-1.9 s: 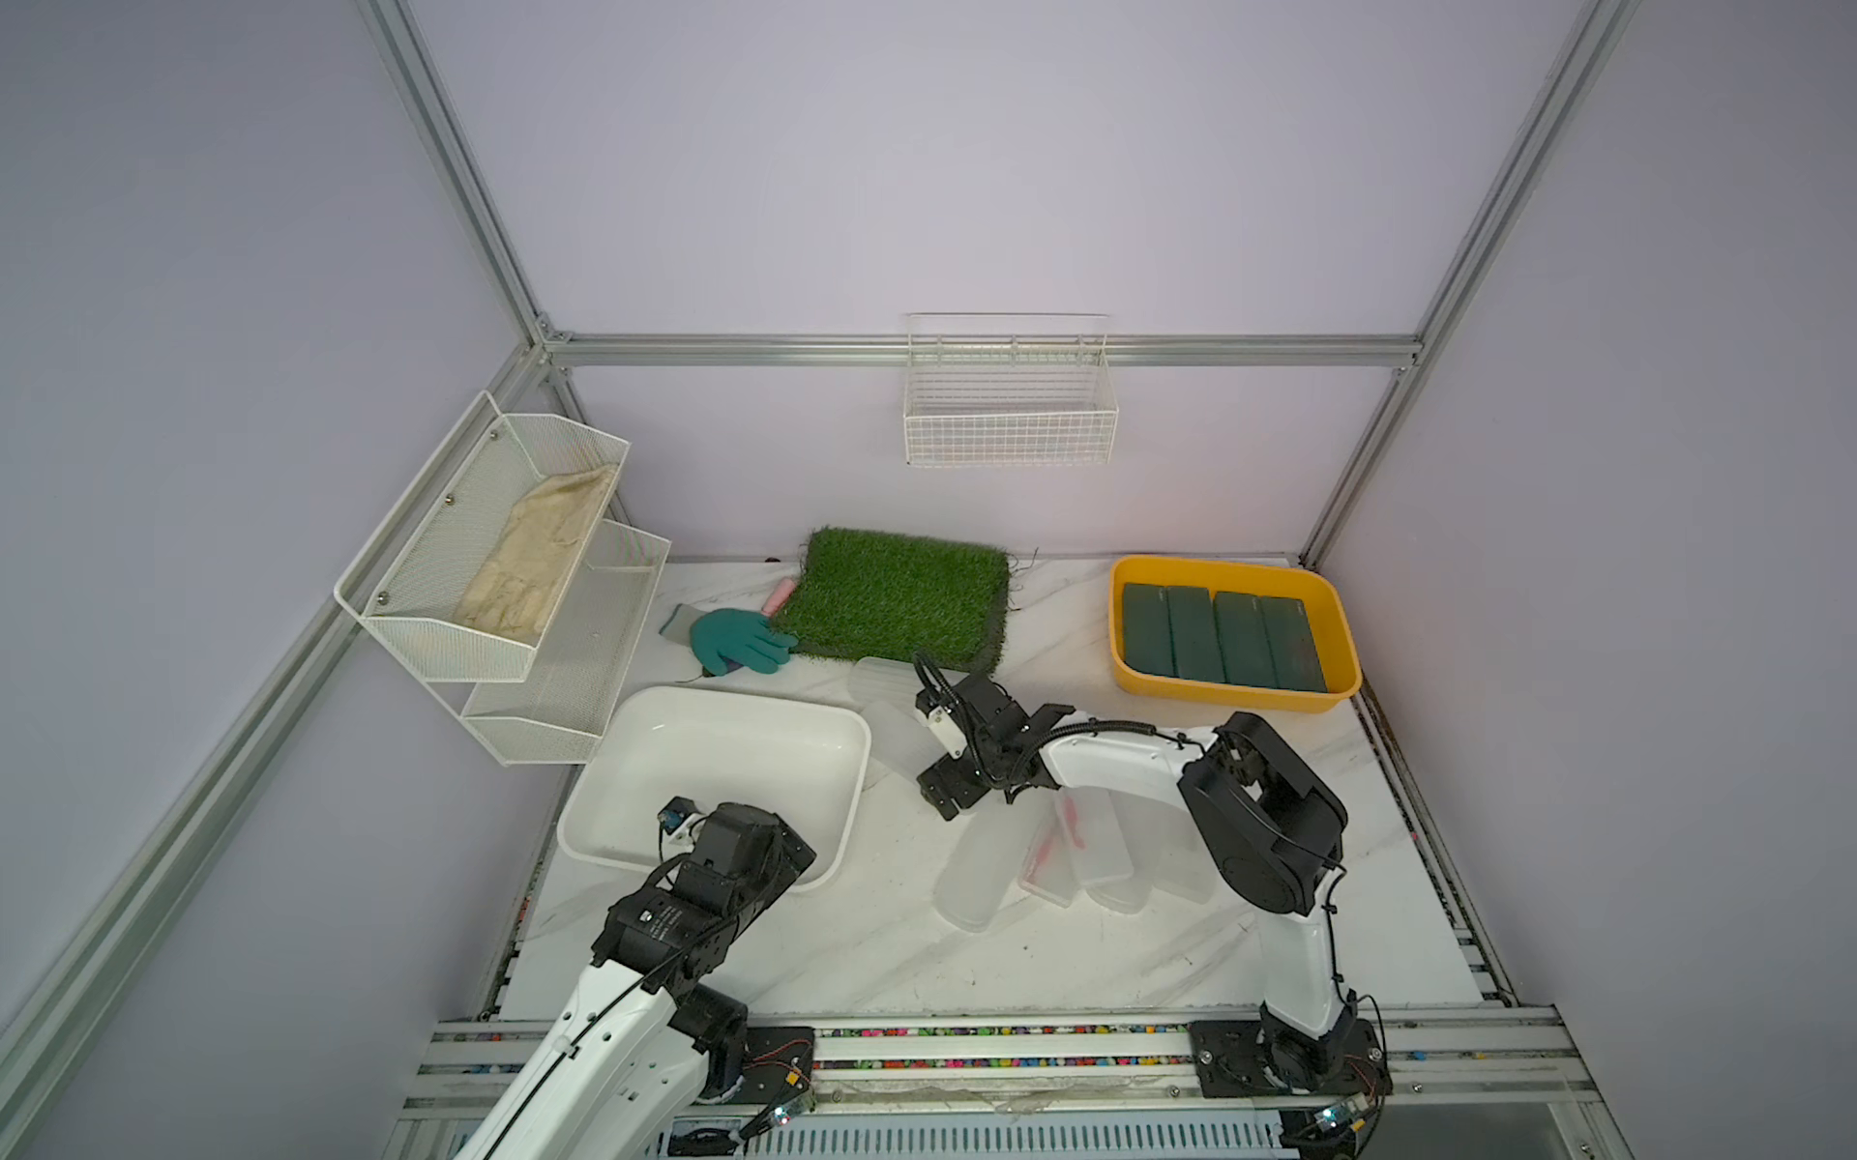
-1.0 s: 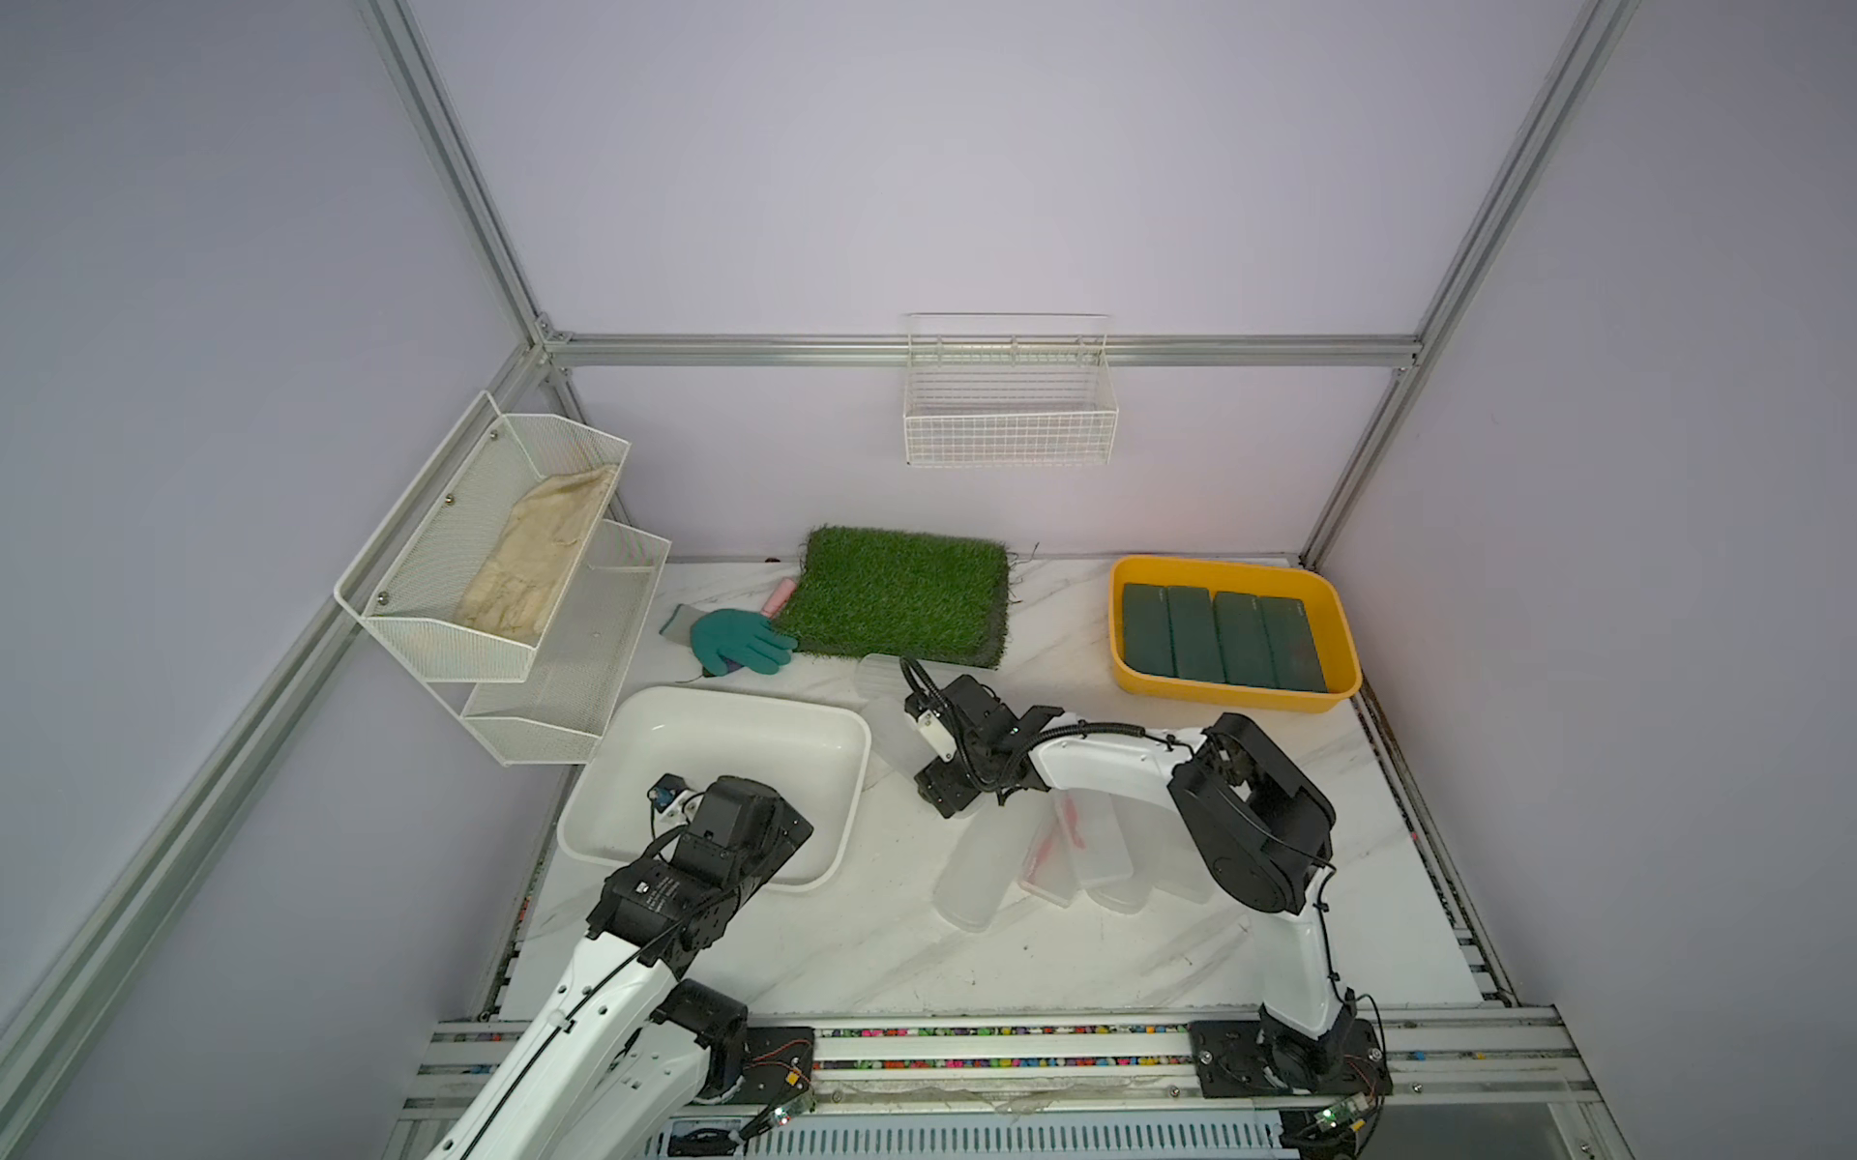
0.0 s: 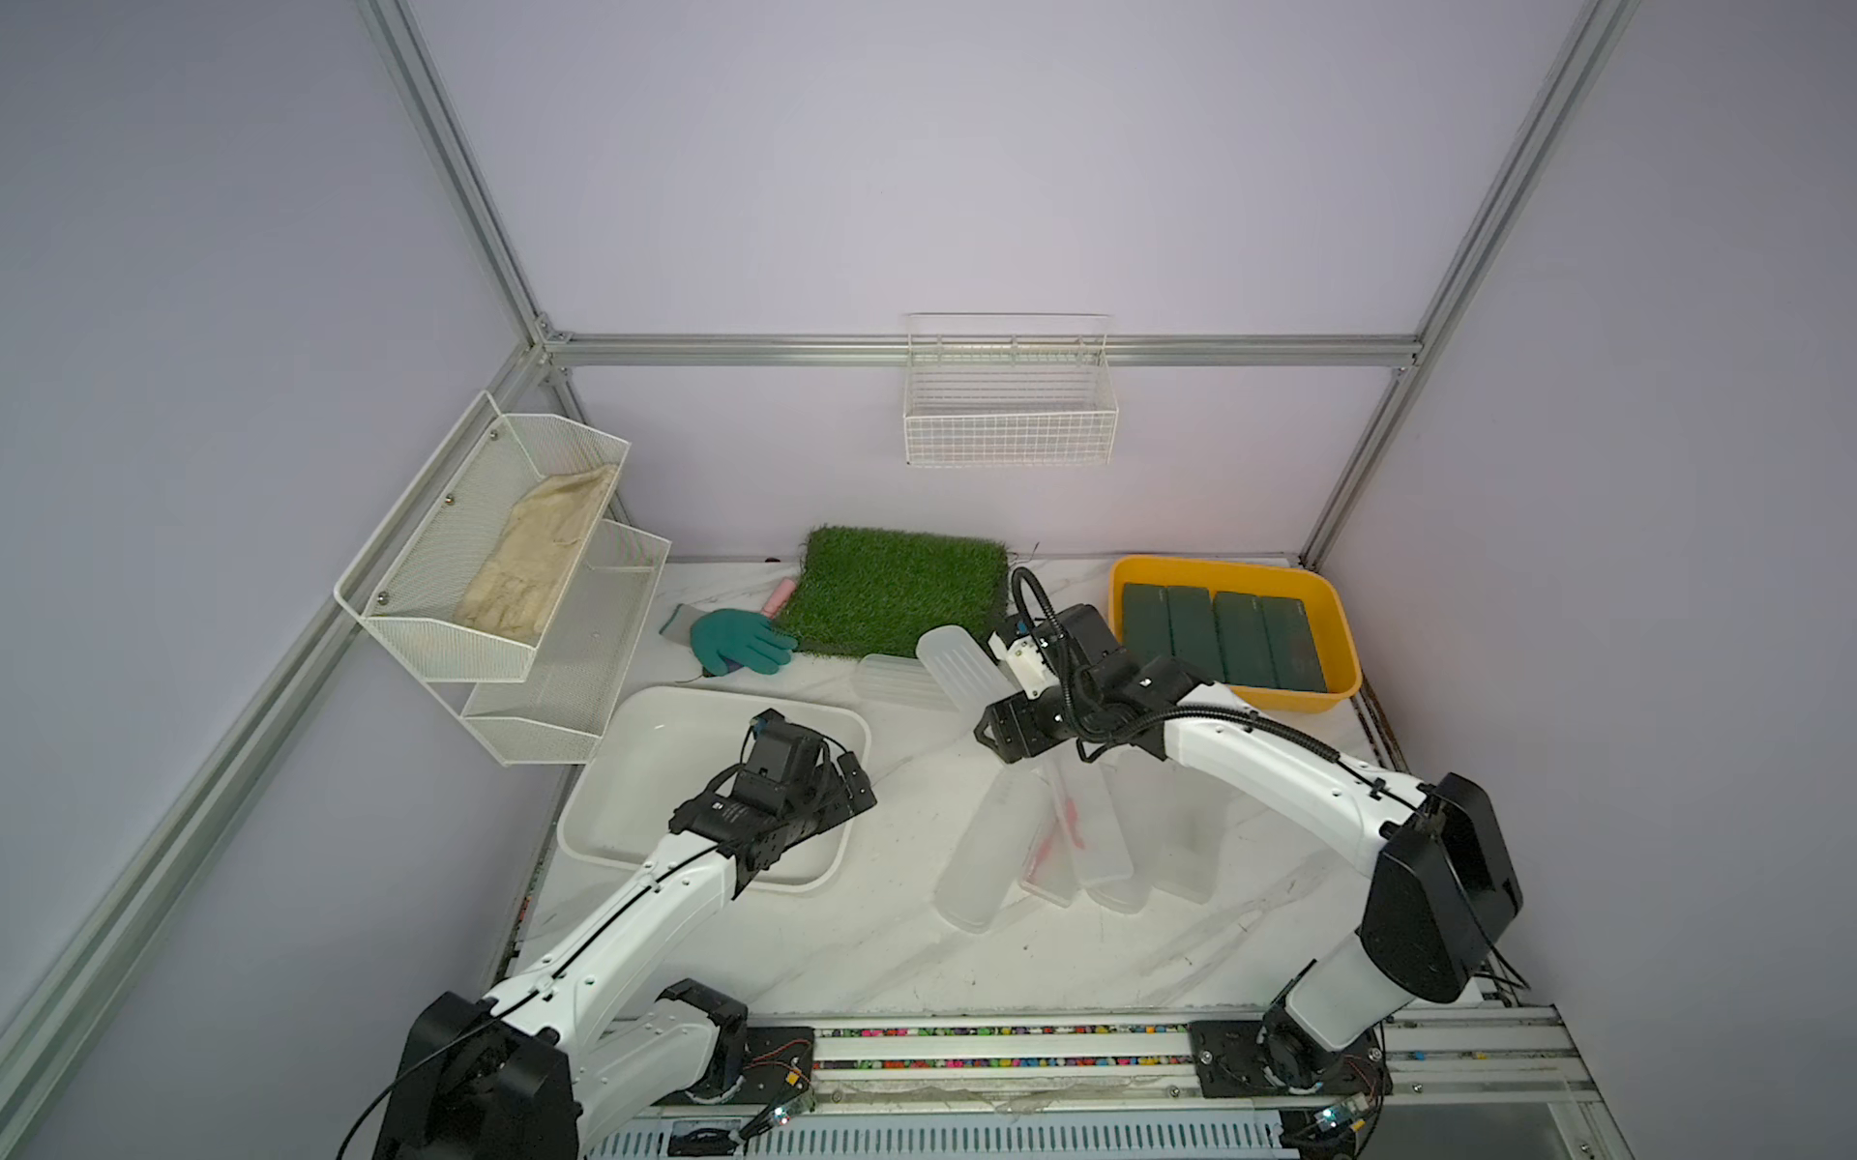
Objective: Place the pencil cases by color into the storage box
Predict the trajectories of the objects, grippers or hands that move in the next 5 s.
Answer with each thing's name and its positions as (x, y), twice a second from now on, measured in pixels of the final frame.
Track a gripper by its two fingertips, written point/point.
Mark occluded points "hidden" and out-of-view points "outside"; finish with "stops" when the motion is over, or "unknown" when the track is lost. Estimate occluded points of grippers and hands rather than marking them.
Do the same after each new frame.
white storage tray: (720, 783) (731, 786) (739, 786) (747, 786) (754, 786) (761, 786) stops
frosted rounded pencil case: (986, 696) (1036, 644) (975, 688) (914, 733) (853, 777) (847, 786) stops
robot's left gripper: (802, 813)/(867, 780) (873, 792)/(935, 769) (869, 764)/(934, 741) (716, 681)/(790, 645) (629, 629)/(712, 587) (637, 619)/(719, 578) (641, 635)/(720, 594) (638, 639)/(718, 599) (680, 635)/(757, 606) (803, 690)/(878, 696) (841, 706)/(908, 737)
robot's right gripper: (979, 735)/(1023, 714) (1021, 681)/(1072, 673) (1026, 663)/(1080, 662) (882, 744)/(940, 737) (813, 804)/(873, 800) (814, 812)/(873, 813) (815, 819)/(875, 821) (804, 791)/(881, 794) (889, 681)/(965, 681) (949, 719)/(997, 675) (955, 703)/(986, 654)

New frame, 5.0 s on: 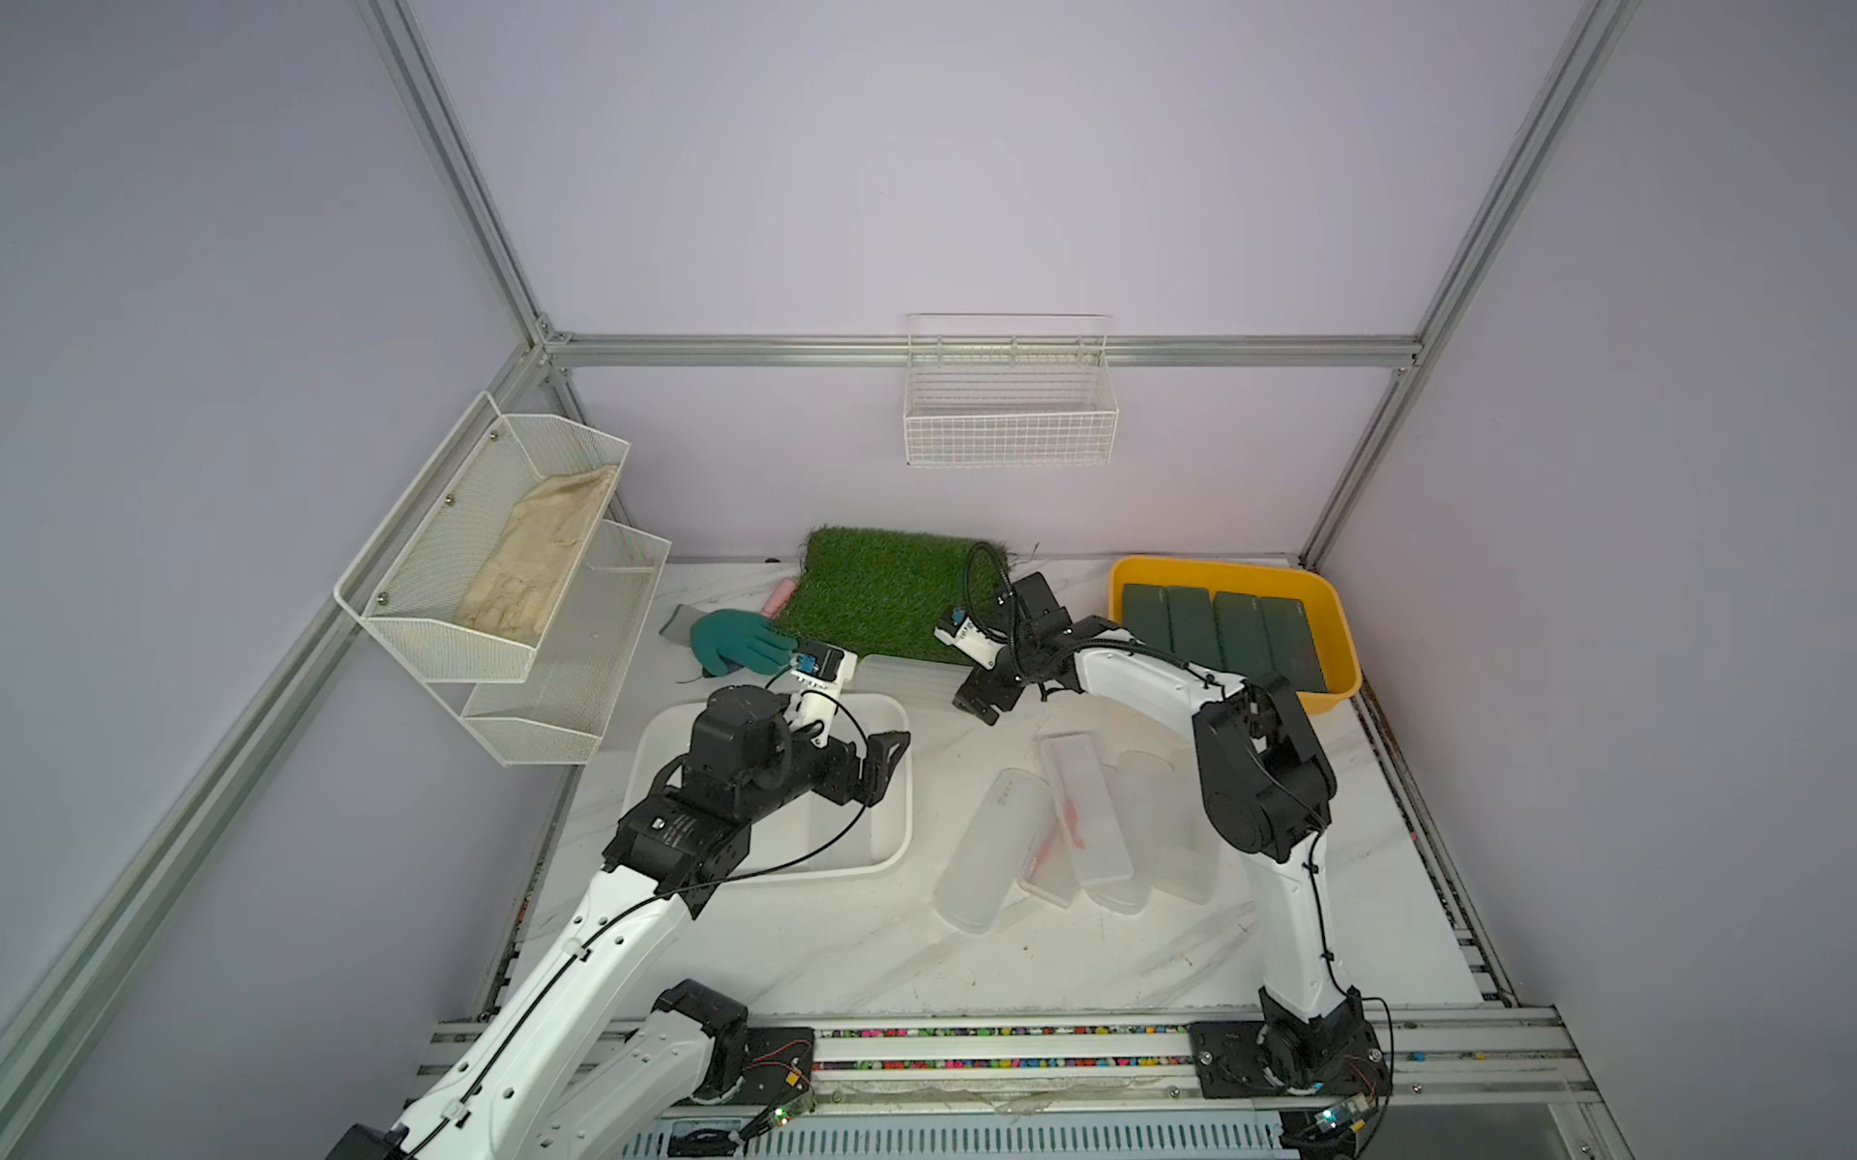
frosted clear pencil case: (928, 684) (928, 684) (931, 687) (936, 691) (941, 694) (954, 681) (988, 624) (967, 591) (933, 588) (926, 577) (926, 569)
robot's left gripper: (841, 706)/(908, 737) (847, 704)/(912, 739) (847, 703)/(912, 739) (850, 705)/(914, 740) (849, 704)/(914, 737) (839, 706)/(907, 727) (868, 692)/(929, 704) (852, 613)/(890, 615) (848, 597)/(877, 611) (859, 581)/(877, 594) (917, 540)/(923, 562)
robot's right gripper: (955, 703)/(986, 654) (948, 713)/(974, 663) (945, 711)/(969, 665) (973, 732)/(994, 693) (969, 733)/(990, 693) (971, 713)/(998, 673) (995, 669)/(1037, 640) (972, 640)/(1013, 628) (948, 634)/(972, 633) (932, 624)/(948, 621) (934, 620)/(948, 615)

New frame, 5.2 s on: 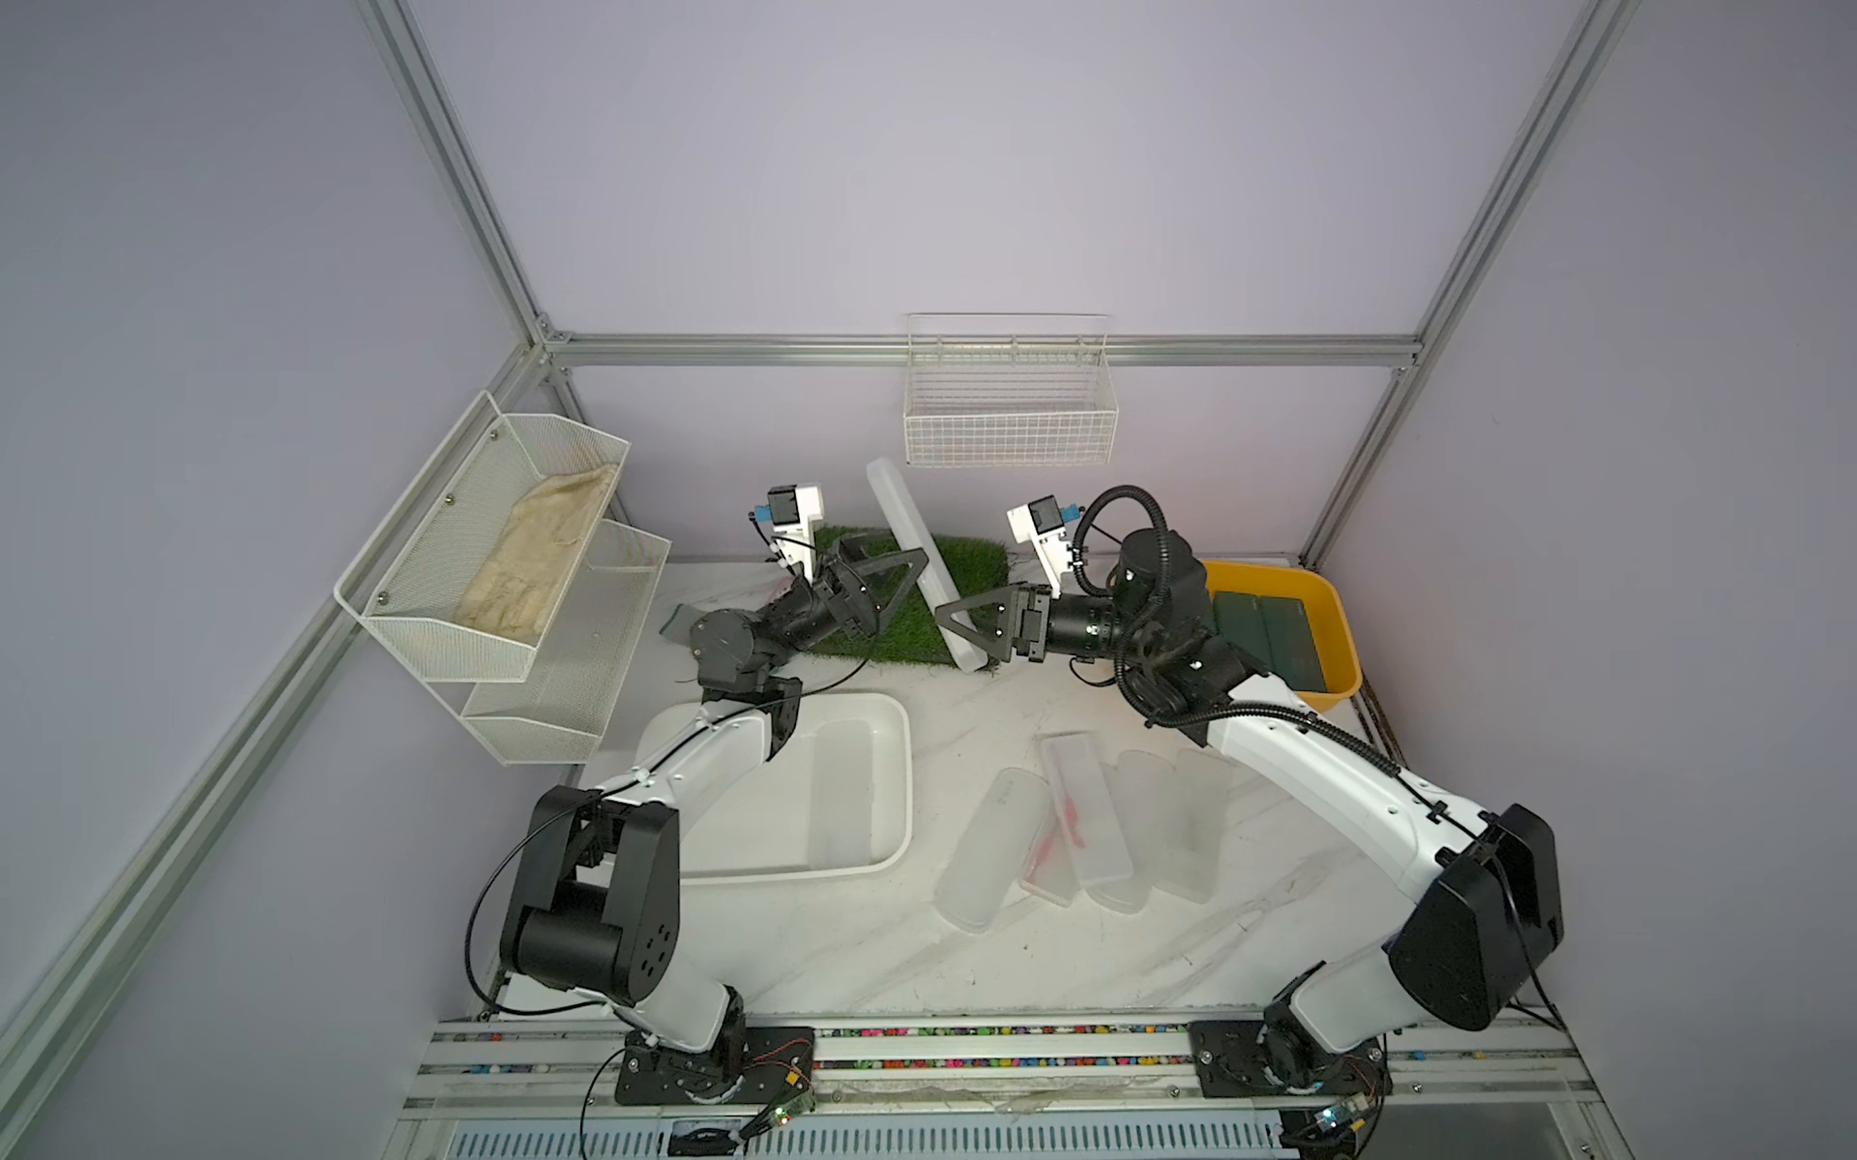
frosted clear pencil case: (926, 565) (911, 571) (896, 571) (873, 565) (825, 584) (776, 655) (758, 729) (762, 782) (770, 792) stops
robot's left gripper: (919, 533)/(925, 558) (918, 530)/(914, 549) (917, 534)/(912, 548) (904, 533)/(906, 545) (824, 541)/(848, 543) (755, 630)/(810, 625) (735, 699)/(793, 696) (744, 751)/(800, 747) (757, 776)/(812, 772) (754, 782)/(817, 777) (765, 770)/(829, 756)
robot's right gripper: (936, 617)/(950, 610) (931, 624)/(944, 614) (920, 631)/(932, 618) (917, 632)/(923, 612) (916, 611)/(936, 595) (914, 644)/(956, 621) (898, 723)/(945, 689) (902, 722)/(951, 686) (910, 725)/(959, 688) (911, 728)/(960, 690) (924, 727)/(975, 691)

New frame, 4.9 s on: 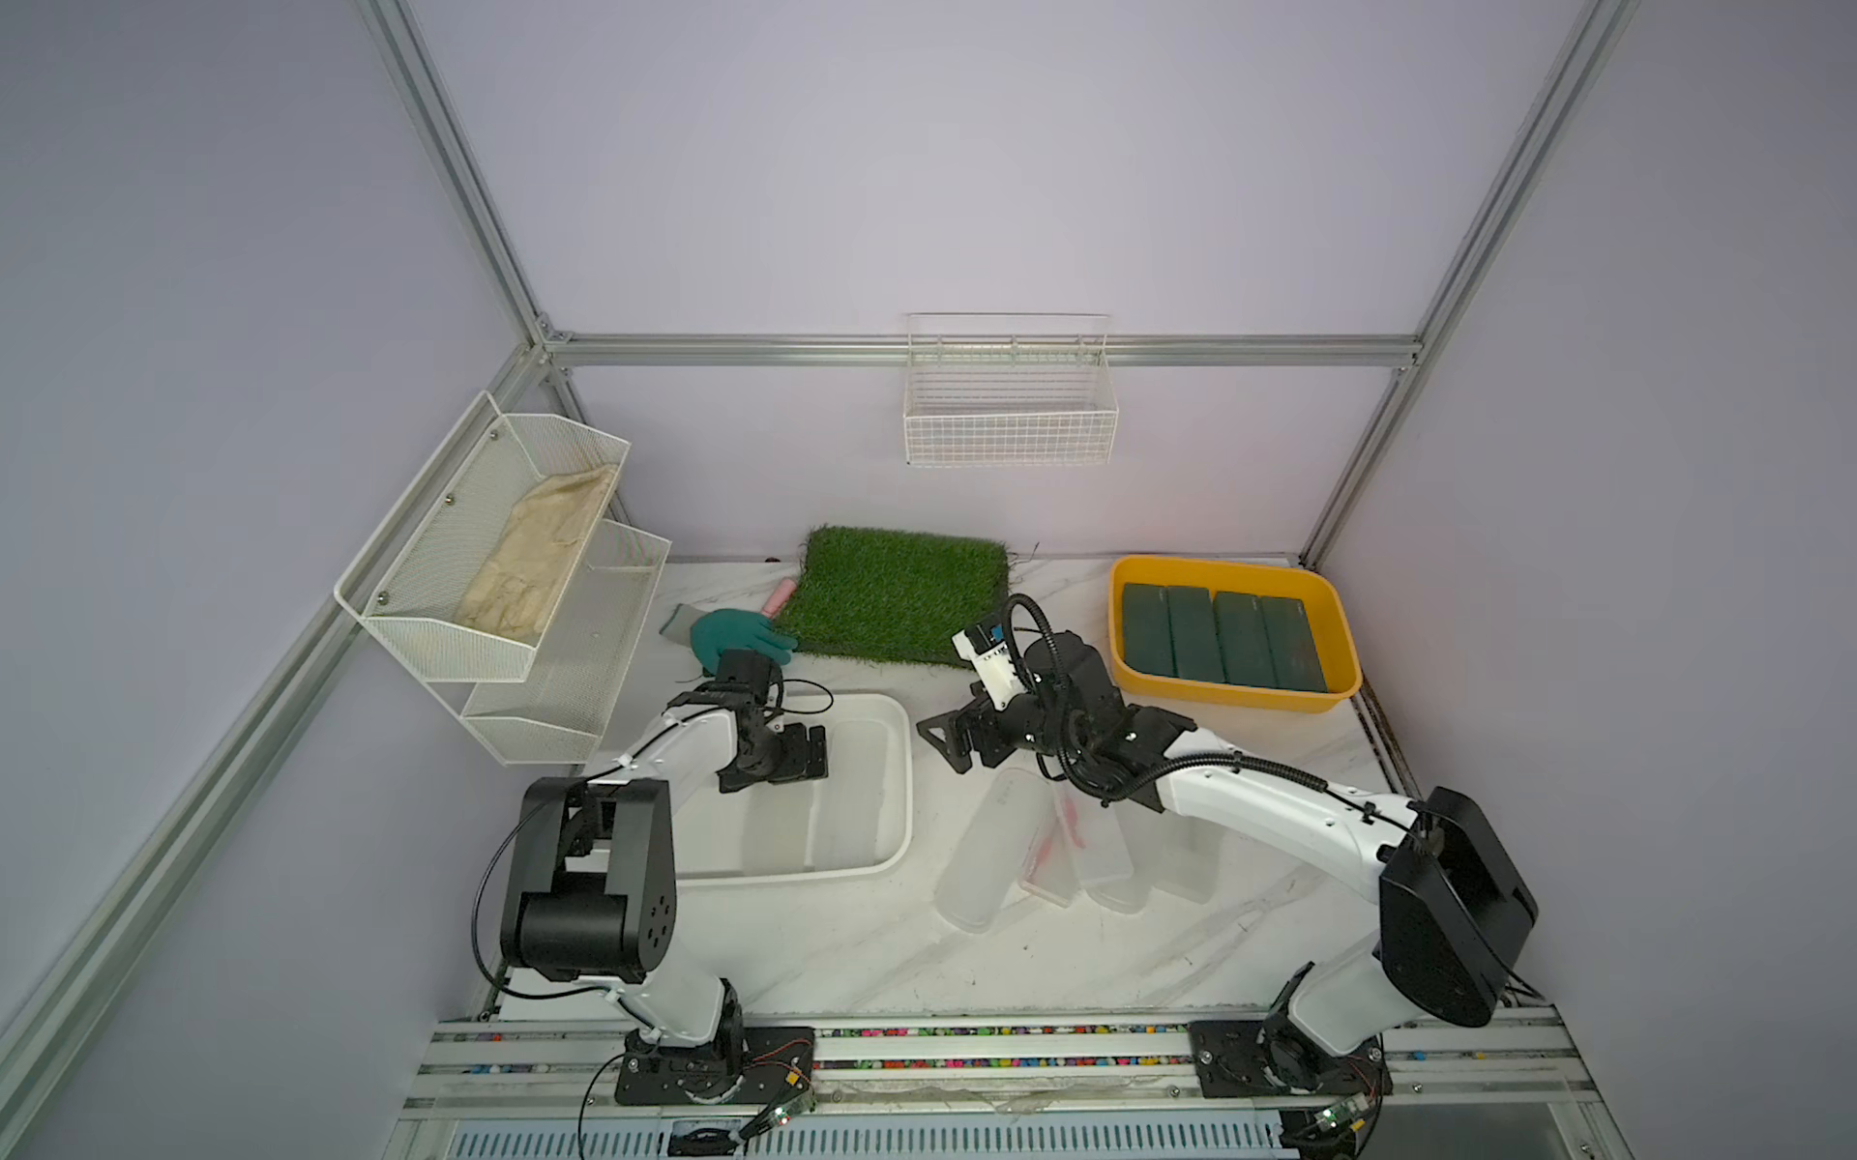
clear pencil case with pink pen: (1085, 809) (1085, 809) (1085, 809) (1085, 809) (1086, 808) (1087, 807) (1082, 788) (1065, 743) (1024, 701) (980, 682) (935, 664)
robot's left gripper: (761, 776)/(826, 765) (777, 766)/(837, 742) (761, 740)/(825, 716) (813, 711)/(883, 709) (844, 724)/(913, 723) (847, 726)/(916, 724) (847, 727)/(916, 724) (875, 711)/(939, 706) (887, 650)/(929, 641) (884, 604)/(898, 601) (895, 591)/(896, 599)
robot's right gripper: (919, 729)/(969, 692) (946, 727)/(1003, 694) (1018, 721)/(1086, 710) (1048, 756)/(1117, 753) (1055, 784)/(1121, 781) (1058, 798)/(1119, 795) (1061, 810)/(1111, 805) (1040, 743)/(1092, 739) (985, 696)/(1030, 690) (918, 662)/(954, 651) (889, 663)/(918, 650)

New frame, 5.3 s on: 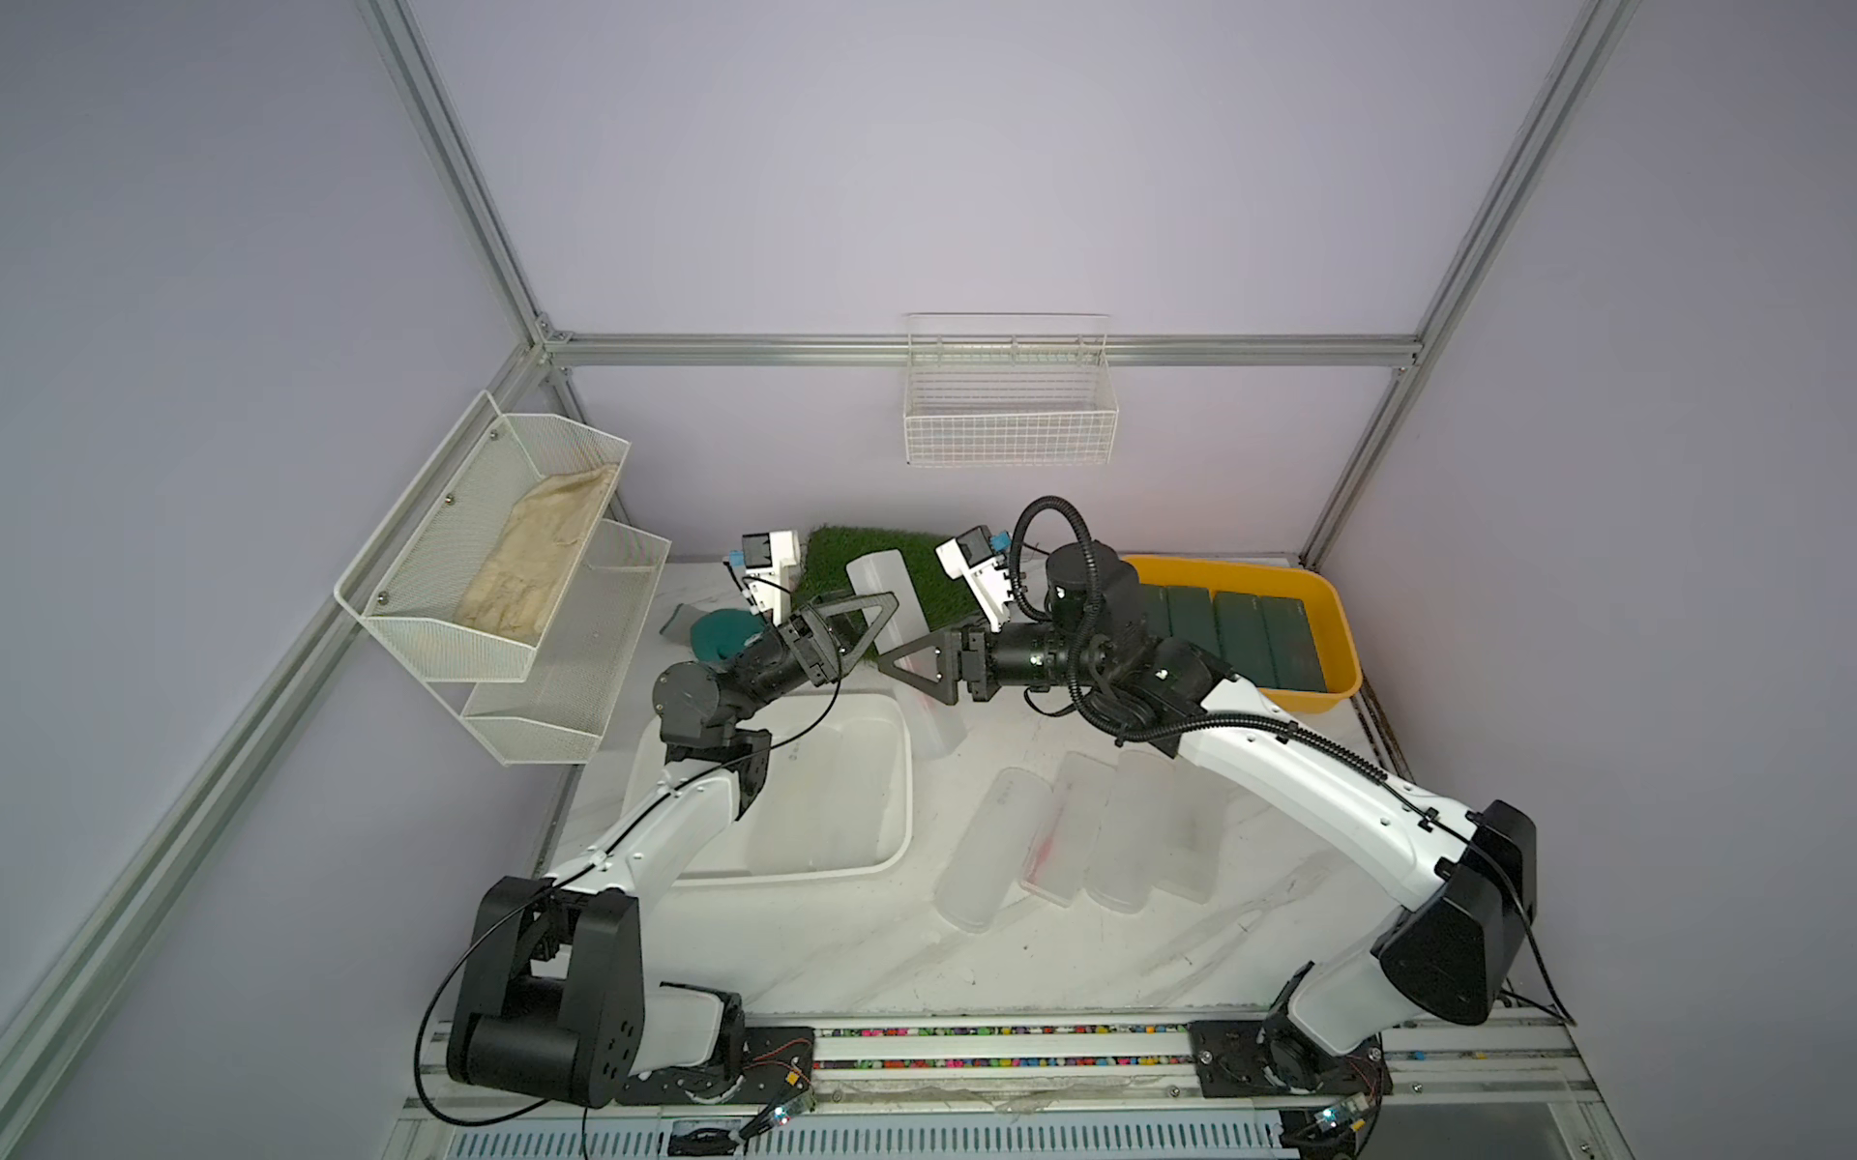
clear pencil case with pink pen: (908, 652) (895, 652) (882, 652) (859, 650) (804, 679) (780, 712) (755, 746) (731, 780) (734, 785) stops
robot's left gripper: (899, 591)/(895, 603) (899, 593)/(893, 604) (892, 590)/(885, 600) (863, 590)/(868, 594) (786, 633)/(831, 631) (722, 703)/(775, 703) (712, 723)/(764, 725) (716, 746)/(765, 750) (720, 743)/(768, 750) (731, 746)/(779, 752) (734, 732)/(800, 730)
robot's right gripper: (881, 664)/(905, 649) (867, 667)/(885, 652) (863, 665)/(878, 649) (895, 642)/(917, 618) (936, 654)/(976, 627) (930, 729)/(978, 692) (941, 736)/(989, 694) stops

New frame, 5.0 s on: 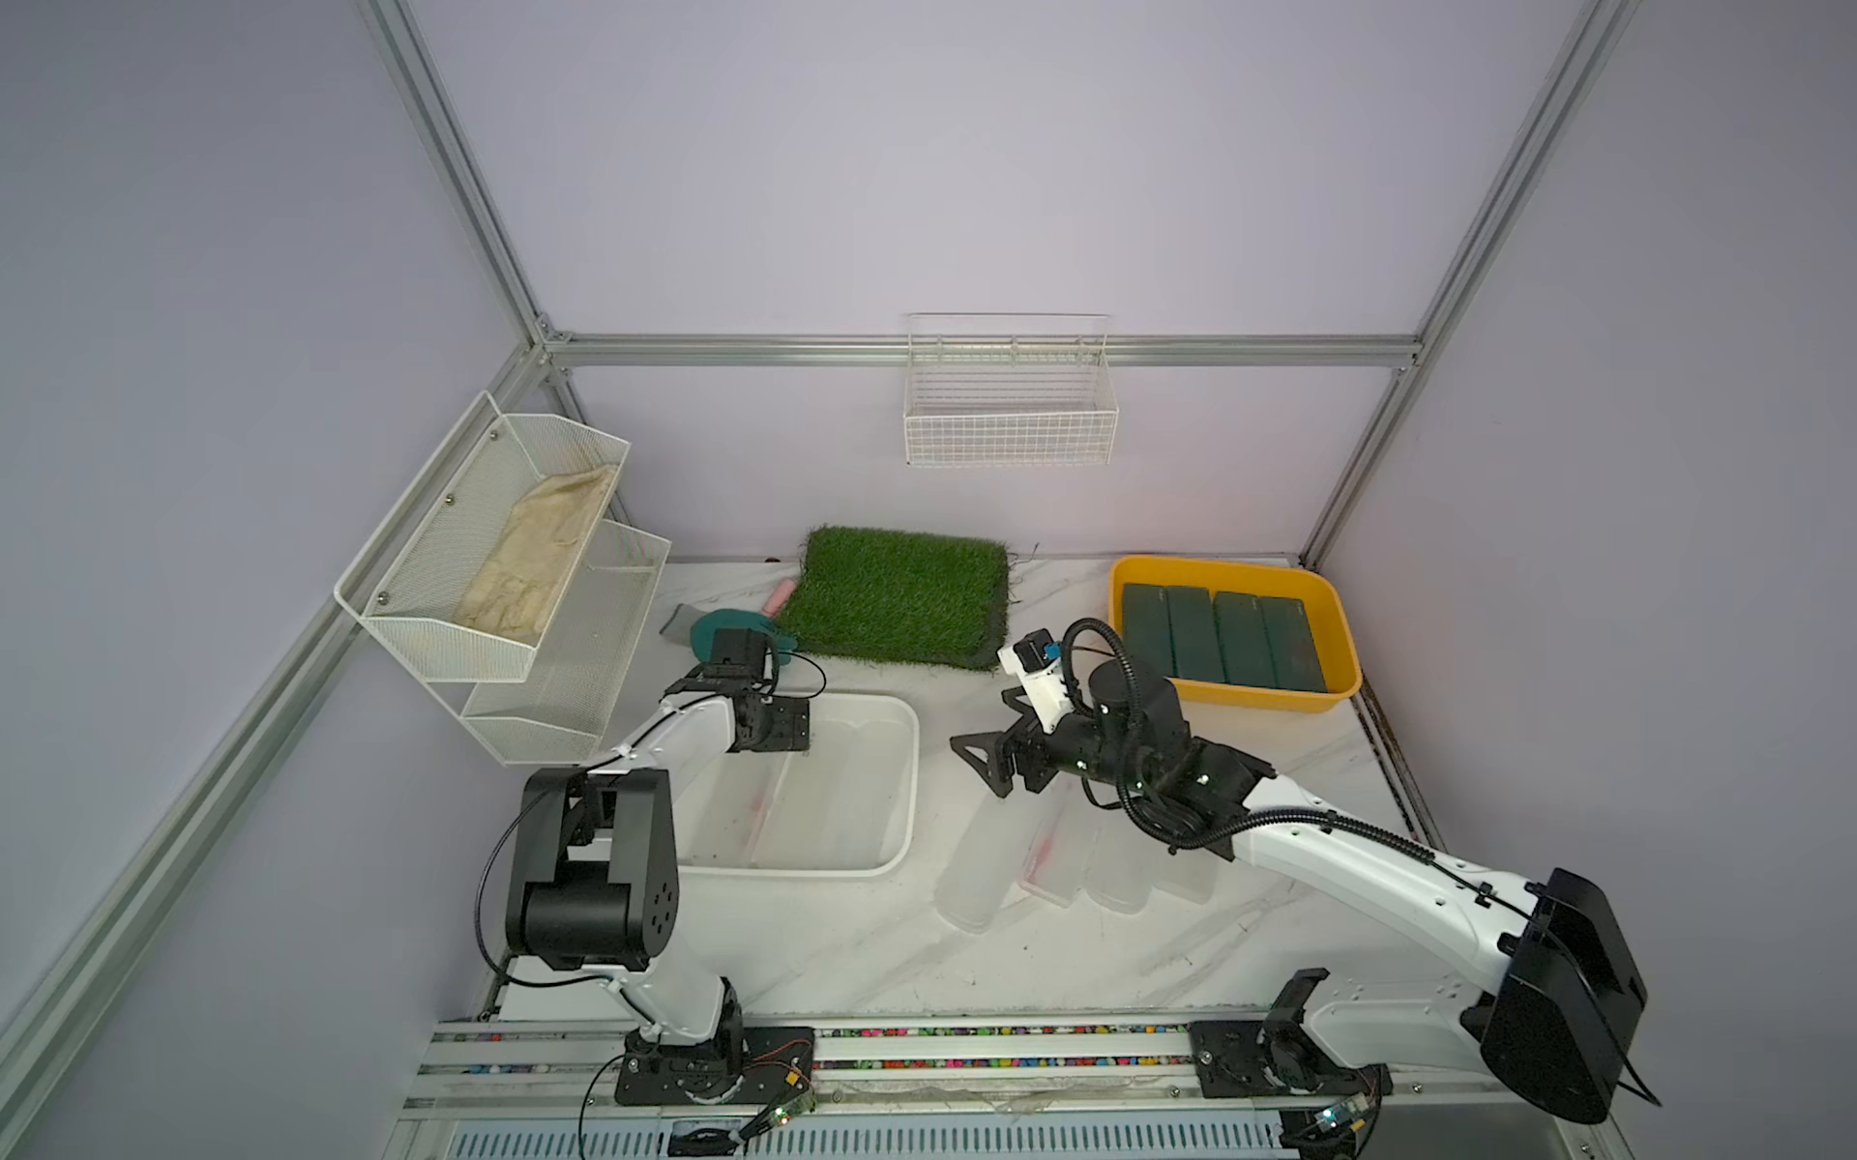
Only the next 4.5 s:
robot's left gripper: (734, 732)/(800, 730) (747, 703)/(813, 693) (867, 716)/(940, 735) (962, 794)/(1032, 829) (969, 833)/(1036, 868) (950, 850)/(1016, 882) (951, 854)/(1015, 885) (948, 860)/(1008, 891) stops
robot's right gripper: (952, 744)/(1000, 699) (959, 739)/(1013, 706) (1056, 688)/(1121, 699) (1127, 707)/(1191, 734) stops

